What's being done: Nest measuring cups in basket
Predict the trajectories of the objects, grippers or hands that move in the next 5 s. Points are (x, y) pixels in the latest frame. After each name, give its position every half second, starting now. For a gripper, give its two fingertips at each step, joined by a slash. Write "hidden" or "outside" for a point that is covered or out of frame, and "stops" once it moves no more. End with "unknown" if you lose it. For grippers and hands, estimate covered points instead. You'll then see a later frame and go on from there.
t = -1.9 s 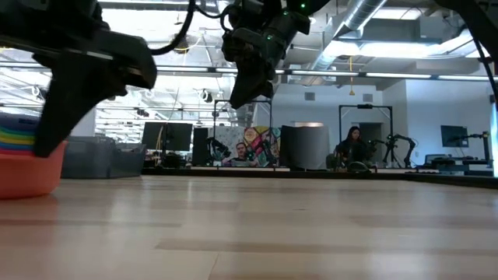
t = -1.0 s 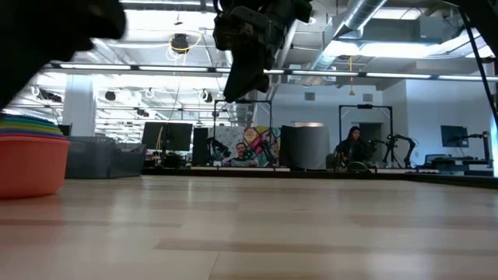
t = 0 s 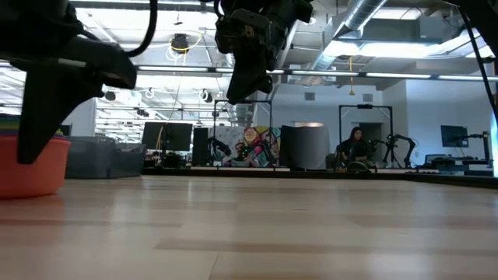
nested colorful measuring cups: (17, 157) (25, 156) (23, 155) (27, 152) (30, 148) (37, 144) (51, 143) (66, 143) (82, 143) (98, 144) (114, 145)
robot's left gripper: outside/(10, 164) outside outside outside outside outside outside (2, 140)/(32, 143) (9, 145)/(37, 149) (28, 151)/(46, 154) (52, 149)/(63, 152)
robot's right gripper: (230, 98)/(232, 104) (230, 98)/(232, 103) (230, 98)/(232, 103) (230, 98)/(233, 103) (232, 99)/(235, 104) (232, 99)/(234, 104) (233, 99)/(235, 105) (233, 99)/(235, 104) (220, 94)/(222, 99) (215, 93)/(218, 97) (213, 95)/(215, 103)

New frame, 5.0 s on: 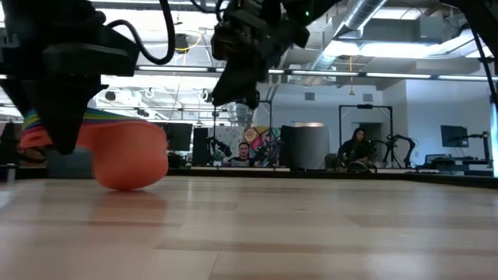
nested colorful measuring cups: (114, 145) (129, 147) (133, 148) (137, 148) (133, 148) (129, 153) stops
robot's left gripper: (52, 149)/(63, 152) (74, 145)/(72, 151) (80, 144)/(77, 149) (83, 146)/(80, 151) (81, 147)/(79, 152) (73, 149)/(69, 155) (73, 129)/(68, 129) (84, 85)/(75, 71) (61, 127)/(55, 95) (63, 141)/(54, 108) (97, 145)/(95, 119)
robot's right gripper: (213, 95)/(215, 103) (227, 118)/(221, 131) (214, 145)/(216, 167) (200, 139)/(205, 157) (195, 168)/(199, 190) (220, 165)/(224, 183) (223, 89)/(227, 115) (222, 55)/(230, 91) (209, 6)/(222, 58) (208, 4)/(224, 56) (206, 27)/(219, 69)

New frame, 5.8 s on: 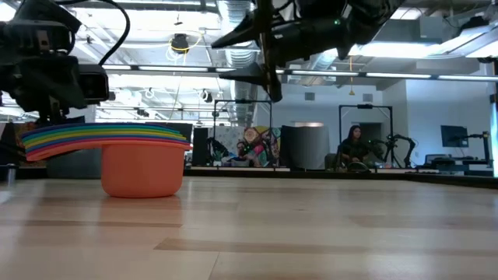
nested colorful measuring cups: (127, 156) (127, 156) (127, 156) (127, 156) (127, 156) (127, 156) (127, 156) (127, 156) (130, 153) (133, 150) (155, 141)
robot's left gripper: (89, 133)/(86, 102) (80, 122)/(72, 88) (111, 128)/(105, 92) (107, 150)/(100, 103) (82, 160)/(75, 108) (84, 162)/(75, 109) (77, 155)/(63, 96) (61, 155)/(46, 95) (78, 140)/(70, 107) (81, 137)/(78, 121) (104, 132)/(101, 117)

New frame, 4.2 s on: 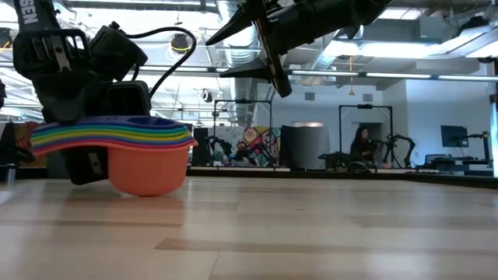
nested colorful measuring cups: (132, 152) (134, 149) (169, 136) (202, 126) (190, 115) (179, 104) (155, 104) (125, 120) (121, 122) (128, 123) (141, 140)
gray plastic basket: (96, 157) (96, 157) (96, 157) (96, 157) (96, 157) (96, 157) (96, 157) (97, 157) (102, 157) (103, 158) (115, 151)
robot's left gripper: (78, 136)/(73, 113) (82, 138)/(77, 121) (133, 121)/(131, 107) (190, 115)/(190, 105) (209, 97)/(210, 89) (201, 91)/(202, 84) (177, 92)/(180, 86) (152, 110)/(154, 104) (149, 107)/(150, 101) (162, 101)/(163, 95) (165, 130)/(165, 124)
robot's right gripper: (206, 46)/(220, 78) (206, 46)/(220, 78) (206, 45)/(220, 77) (252, 36)/(266, 62) (297, 59)/(309, 75) (313, 78)/(324, 91) (328, 84)/(338, 95) (334, 86)/(341, 96) (331, 84)/(337, 94) stops

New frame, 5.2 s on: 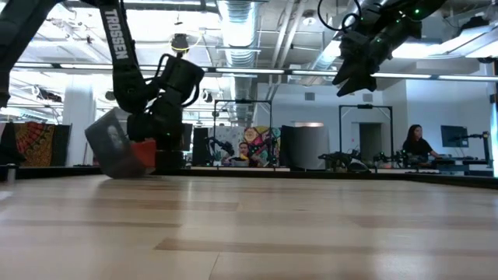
nested colorful measuring cups: (148, 151) (143, 150) (138, 149) (135, 150) (133, 154) (138, 155) (143, 155) (145, 156) (147, 158) stops
gray plastic basket: (123, 147) (120, 151) (118, 155) (116, 158) (115, 158) (119, 158) (123, 158) stops
robot's left gripper: (171, 135)/(172, 129) (173, 122)/(174, 116) (159, 128)/(160, 122) (158, 135)/(159, 129) (156, 141)/(158, 133) (167, 146)/(169, 133) (173, 140)/(172, 123) (180, 142)/(181, 124) (185, 146)/(188, 121) (193, 142)/(194, 114) (202, 120)/(200, 91)

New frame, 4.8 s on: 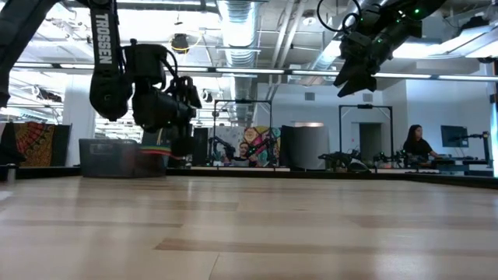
robot's left gripper: (199, 134)/(198, 105) (199, 85)/(198, 54) (191, 78)/(202, 50) (217, 95)/(237, 80) (204, 96)/(223, 87) (250, 24)/(251, 23) (230, 3)/(230, 3) (196, 3)/(196, 3) (167, 28)/(167, 28) (156, 37)/(156, 37) (151, 47)/(151, 47)
robot's right gripper: (333, 85)/(338, 96) (332, 84)/(337, 95) (323, 80)/(329, 93) (310, 94)/(317, 107) (310, 92)/(316, 105) (335, 14)/(335, 17) outside outside outside (424, 3)/(424, 4) (419, 6)/(418, 7)

